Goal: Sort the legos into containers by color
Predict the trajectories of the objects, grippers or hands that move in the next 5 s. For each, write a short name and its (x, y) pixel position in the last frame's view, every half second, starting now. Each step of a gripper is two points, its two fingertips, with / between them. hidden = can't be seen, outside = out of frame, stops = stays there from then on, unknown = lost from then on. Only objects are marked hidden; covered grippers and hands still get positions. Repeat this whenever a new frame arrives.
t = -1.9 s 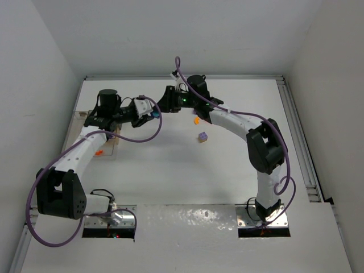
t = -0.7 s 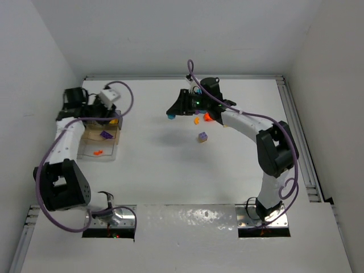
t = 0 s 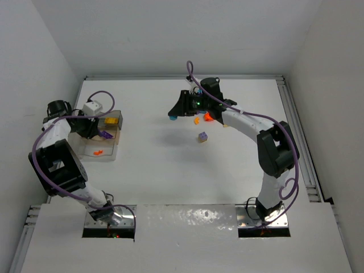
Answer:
teal square lego brick: (173, 117) (173, 118) (172, 117) (165, 115) hidden hidden hidden hidden hidden (75, 134) (76, 134)
robot's left gripper: (94, 129)/(97, 132) (89, 126)/(95, 131) (95, 123)/(101, 129) (139, 106)/(144, 121) (160, 105)/(164, 120) (163, 108)/(164, 114) (156, 109)/(158, 114) (80, 104)/(85, 104) (66, 126)/(71, 125) (68, 127)/(78, 125) (84, 101)/(94, 102)
robot's right gripper: (170, 113)/(173, 113) (170, 113)/(174, 113) (170, 114)/(173, 113) (161, 110)/(165, 110) (160, 110)/(163, 109) (159, 109)/(162, 109) (172, 107)/(180, 108) (183, 107)/(192, 108) (184, 107)/(193, 108) (186, 107)/(196, 108) (201, 129)/(213, 125)

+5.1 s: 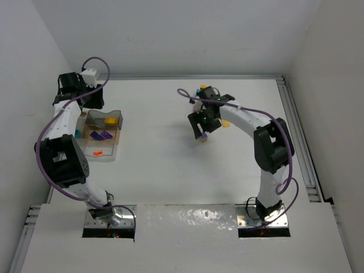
light purple square lego brick: (203, 136) (203, 136) (203, 136) (203, 137) (193, 130) (176, 117) (161, 106) (162, 105) (175, 107) (181, 105) (182, 106)
yellow square lego brick: (202, 139) (202, 139) (202, 139) (202, 140) (192, 132) (173, 118) (156, 106) (155, 105) (139, 107) (109, 113) (109, 119)
robot's left gripper: (92, 101)/(101, 103) (94, 105)/(103, 106) (95, 106)/(104, 107) (95, 103)/(103, 104) (120, 102)/(128, 112) (150, 104)/(156, 119) (155, 103)/(158, 109) (155, 102)/(158, 108) (134, 106)/(138, 111) (104, 113)/(108, 114) (100, 118)/(110, 118)
robot's right gripper: (198, 137)/(209, 131) (202, 138)/(212, 133) (199, 135)/(205, 133) (201, 136)/(205, 134) (190, 121)/(194, 121) (164, 100)/(167, 100) (159, 102)/(162, 102) (159, 101)/(162, 101) (175, 102)/(179, 102) (180, 101)/(183, 102) (181, 102)/(185, 103)

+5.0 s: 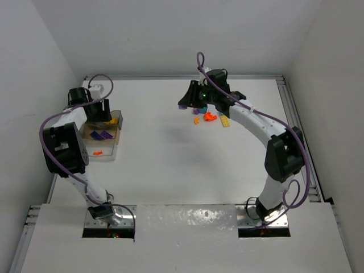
light purple square lego brick: (183, 106) (172, 105) (165, 107) (161, 108) (160, 109) hidden (94, 135) stops
robot's left gripper: (100, 117)/(110, 118) (113, 95)/(122, 105) (158, 100)/(163, 116) (164, 102)/(166, 108) (149, 106)/(152, 111) (91, 120)/(96, 121) (84, 127)/(95, 129) (84, 103)/(95, 106) (104, 109)/(114, 113) (101, 107)/(112, 110) (102, 106)/(112, 110)
robot's right gripper: (181, 102)/(185, 103) (171, 102)/(174, 102) (162, 104)/(165, 104) (160, 103)/(163, 103) (177, 99)/(188, 101) (184, 98)/(195, 101) (186, 102)/(197, 103) (204, 98)/(210, 99) (193, 116)/(202, 115) (195, 123)/(203, 122) (199, 121)/(200, 120)

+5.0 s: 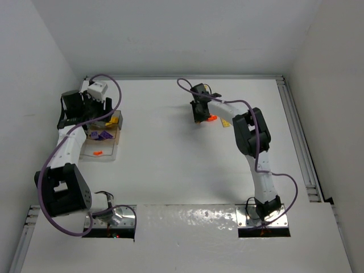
small yellow-orange lego piece: (197, 121) (183, 122) (165, 121) (162, 123) (160, 125) hidden (102, 123) (101, 123) stops
long yellow lego plate: (224, 119) (224, 119) (224, 119) (224, 119) (224, 119) (224, 119) (224, 119) (224, 119) (225, 119) (225, 119) (227, 126)
robot's left gripper: (101, 106)/(112, 110) (119, 108)/(126, 119) (156, 113)/(157, 124) (163, 122)/(162, 128) (163, 124)/(162, 125) (129, 111)/(129, 111) (102, 113)/(105, 116) (100, 106)/(104, 112) (102, 94)/(109, 100) (105, 98)/(112, 103) (119, 100)/(126, 109)
robot's right gripper: (199, 121)/(200, 120) (186, 123)/(187, 122) (166, 124)/(166, 123) (162, 127)/(162, 126) (162, 126)/(163, 125) (180, 118)/(188, 115) (180, 120)/(188, 116) (188, 118)/(192, 116) (222, 115)/(236, 117) (226, 125)/(233, 125) (230, 132)/(234, 131)

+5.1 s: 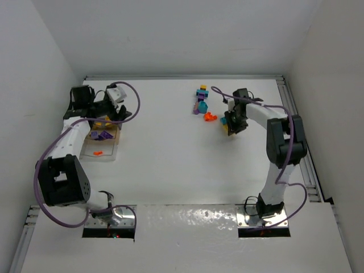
small teal lego brick: (224, 121) (181, 121) (163, 119) (164, 117) (154, 112) hidden hidden (79, 124) (84, 121) stops
long yellow lego plate: (227, 128) (186, 126) (169, 124) (167, 126) (169, 133) (172, 130) (171, 123) (169, 119) (165, 118) (157, 121) (156, 122)
robot's left gripper: (125, 102)/(131, 112) (154, 110)/(155, 126) (164, 113)/(163, 127) (164, 117)/(164, 123) (164, 113)/(164, 118) (87, 109)/(92, 110) (65, 123)/(71, 122) (64, 121)/(76, 120) (111, 105)/(116, 118) (145, 111)/(145, 125) (150, 110)/(149, 120)
robot's right gripper: (231, 133)/(234, 132) (199, 129)/(201, 126) (177, 128)/(178, 124) (176, 128)/(178, 125) (178, 138)/(179, 135) (183, 134)/(185, 131) (181, 131)/(183, 128) (180, 126)/(181, 124) (175, 123)/(177, 120) (166, 125)/(168, 123) (166, 129)/(168, 126)

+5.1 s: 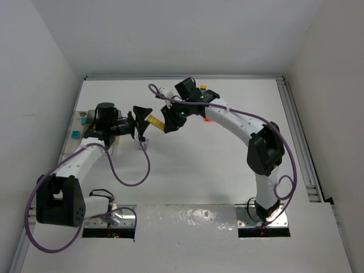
long yellow lego plate: (156, 122) (157, 125) (144, 121) (116, 113) (109, 117) stops
robot's left gripper: (152, 111)/(151, 120) (153, 122)/(153, 123) (135, 120)/(135, 121) (99, 116)/(100, 118) (100, 116)/(100, 121) (98, 97)/(100, 110) (102, 94)/(108, 107) (104, 99)/(111, 111) (103, 97)/(110, 109) (103, 95)/(110, 107) (102, 93)/(110, 105)
robot's right gripper: (166, 129)/(168, 127) (167, 130)/(169, 127) (172, 119)/(185, 112) (179, 112)/(193, 105) (181, 115)/(194, 108) (192, 110)/(198, 108) (214, 118)/(219, 117) (215, 121)/(221, 119) (216, 118)/(219, 118) (214, 117)/(217, 116) (212, 115)/(217, 114)

